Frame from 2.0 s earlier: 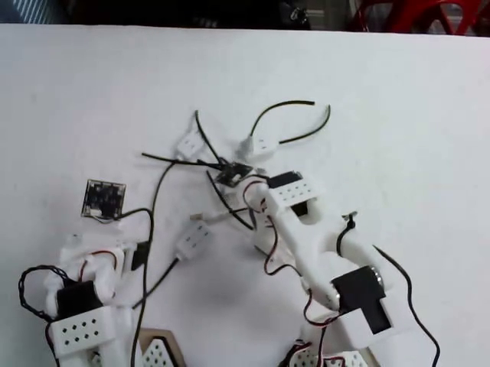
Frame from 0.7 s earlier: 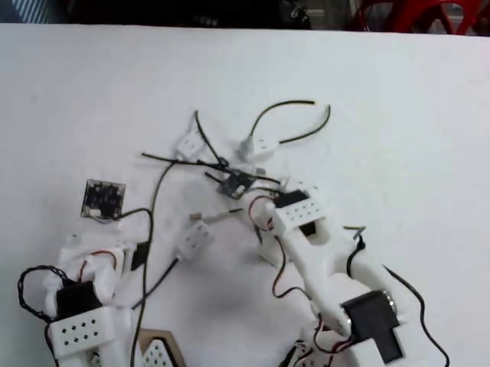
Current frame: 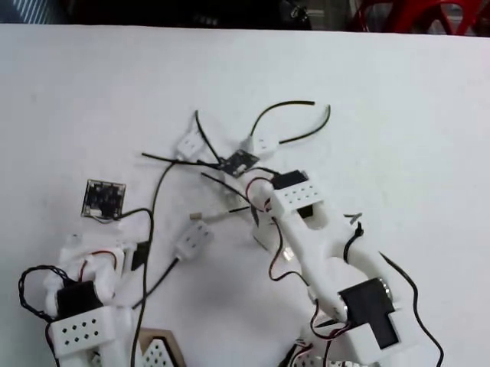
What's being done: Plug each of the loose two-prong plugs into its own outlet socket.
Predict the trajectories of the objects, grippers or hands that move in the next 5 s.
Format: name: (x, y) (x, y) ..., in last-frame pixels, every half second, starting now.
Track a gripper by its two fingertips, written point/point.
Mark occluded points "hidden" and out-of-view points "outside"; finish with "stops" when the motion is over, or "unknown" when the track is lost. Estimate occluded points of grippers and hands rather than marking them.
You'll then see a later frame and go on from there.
white two-prong plug with black cord: (259, 216) (259, 216) (261, 221) (263, 226) (259, 222) (251, 214) (224, 214) (208, 221) stops
left gripper: (149, 242)/(132, 244) (149, 242)/(132, 244) (149, 242)/(132, 244) (149, 242)/(132, 244) (153, 227)/(130, 229) (160, 202)/(128, 203) (180, 192)/(126, 183) (195, 195)/(135, 174) (150, 194)/(121, 192) (138, 195)/(118, 198) (139, 196)/(119, 200)
right gripper: (256, 225)/(269, 216) (256, 225)/(269, 216) (258, 226)/(270, 218) (260, 228)/(271, 220) (255, 225)/(267, 216) (246, 218)/(260, 209) (218, 221)/(233, 211) (200, 227)/(216, 215) (199, 228)/(212, 217) stops

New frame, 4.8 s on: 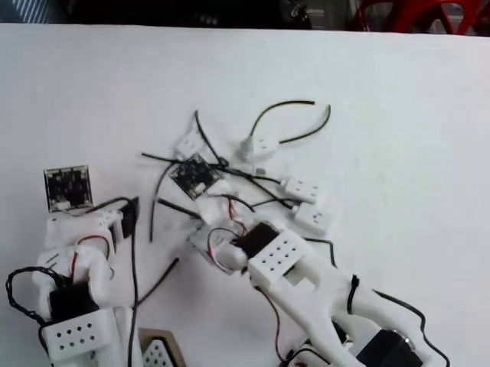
white two-prong plug with black cord: (207, 223) (207, 223) (208, 227) (208, 231) (201, 229) (197, 227) (195, 225) (193, 224) (194, 224) (194, 225) (203, 218)
right gripper: (201, 230)/(214, 220) (201, 230)/(214, 220) (201, 233)/(214, 223) (201, 236)/(214, 226) (195, 234)/(207, 224) (192, 233)/(204, 223) (190, 232)/(203, 222) (189, 231)/(201, 221) (190, 231)/(202, 221) (190, 232)/(202, 222) (198, 226)/(211, 216)

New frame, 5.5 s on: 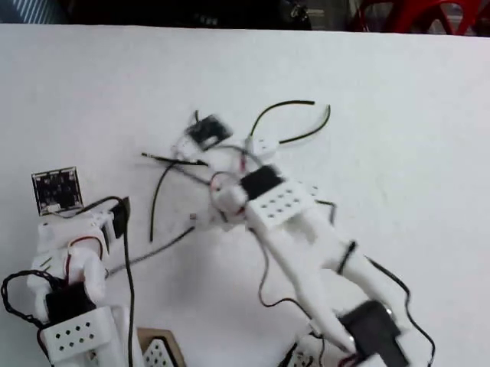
white two-prong plug with black cord: (226, 198) (260, 176) (294, 155) (320, 138) (319, 139) stops
white outlet socket with black cord: (214, 216) (246, 189) (277, 162) (302, 140) stops
joined white plug and socket with cords: (260, 147) (253, 140) (246, 134) (240, 128) stops
white two-prong plug with black cord: (212, 215) (212, 215) (212, 215) (212, 215) (212, 215) (212, 215) (212, 215) (211, 214) (210, 212) (210, 217) (209, 231)
right gripper: (220, 206)/(233, 197) (253, 182)/(267, 178) (286, 158)/(301, 158) (310, 139)/(330, 143) (274, 164)/(296, 164) (238, 190)/(259, 186) (206, 211)/(229, 204) (197, 212)/(222, 209) (196, 211)/(220, 210) (197, 215)/(218, 214) (199, 225)/(217, 224)

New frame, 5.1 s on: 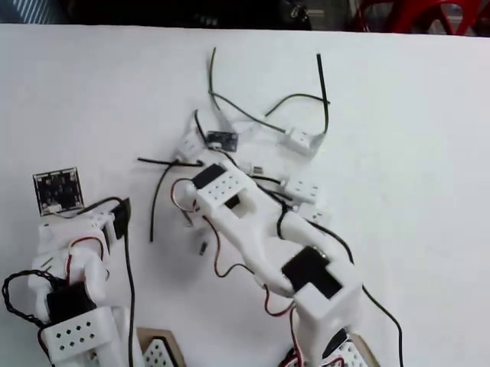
white two-prong plug with black cord: (209, 234) (238, 224) (243, 227) (238, 234) (231, 241) (224, 248) (223, 238) (223, 228) (221, 219) (215, 218) (215, 217)
left gripper: (129, 198)/(109, 202) (129, 198)/(109, 202) (129, 198)/(109, 202) (129, 198)/(109, 202) (129, 198)/(109, 202) (129, 198)/(109, 202) (129, 198)/(109, 202) (129, 198)/(109, 202) (140, 197)/(117, 200) (164, 188)/(126, 185) (203, 188)/(153, 173)
right gripper: (199, 227)/(217, 226) (226, 210)/(243, 205) (231, 226)/(247, 215) (226, 236)/(242, 224) (221, 243)/(235, 233) (215, 249)/(228, 241) (215, 241)/(228, 232) (216, 233)/(229, 223) (214, 226)/(229, 217) (209, 222)/(226, 214) (208, 220)/(226, 213)

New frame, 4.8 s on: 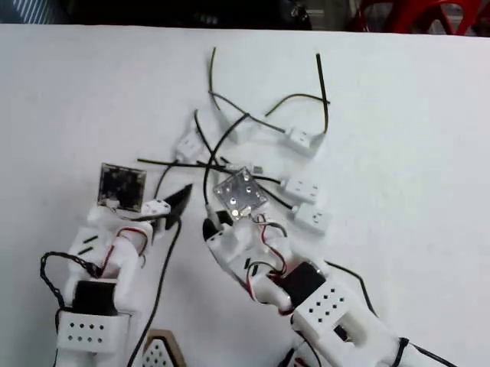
white two-prong plug with black cord: (214, 217) (217, 217) (222, 223) (250, 201) (268, 185) stops
left gripper: (192, 183)/(143, 174) (219, 194)/(167, 172) (217, 198)/(169, 174) (200, 192)/(157, 175) (192, 175)/(155, 159) (196, 162)/(165, 142) (200, 155)/(174, 135) (196, 151)/(176, 136) (189, 142)/(175, 130) (172, 120)/(159, 109) (171, 146)/(158, 135)
right gripper: (207, 220)/(225, 213) (209, 220)/(227, 213) (211, 221)/(228, 214) (238, 195)/(257, 193) (257, 177)/(277, 178) stops

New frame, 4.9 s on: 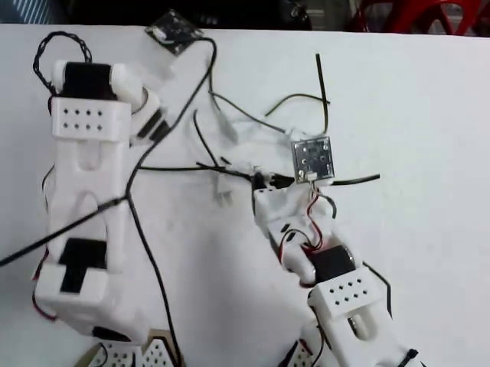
white two-prong plug with black cord: (269, 185) (269, 185) (269, 185) (259, 191) (235, 206) (211, 220) (234, 205) (262, 187) (271, 184) (255, 193) (230, 208)
white outlet socket with black cord: hidden hidden hidden (179, 255) (179, 255) (178, 255) (178, 255) (178, 255) (177, 253) (175, 248) (175, 244)
left gripper: (170, 133)/(157, 122) (177, 196)/(163, 183) (184, 236)/(165, 221) (184, 241)/(159, 225) (172, 239)/(147, 229) (160, 237)/(136, 232) (171, 255)/(148, 240) (186, 272)/(163, 245) (194, 255)/(167, 234) (180, 233)/(156, 214) (159, 215)/(138, 200)
right gripper: (258, 176)/(277, 177) (258, 176)/(277, 177) (258, 176)/(277, 177) (248, 185)/(266, 184) (223, 206)/(239, 202) (197, 228)/(212, 220) (218, 208)/(235, 201) (245, 183)/(263, 180) (255, 178)/(273, 175) (238, 190)/(256, 185) (212, 209)/(230, 202)

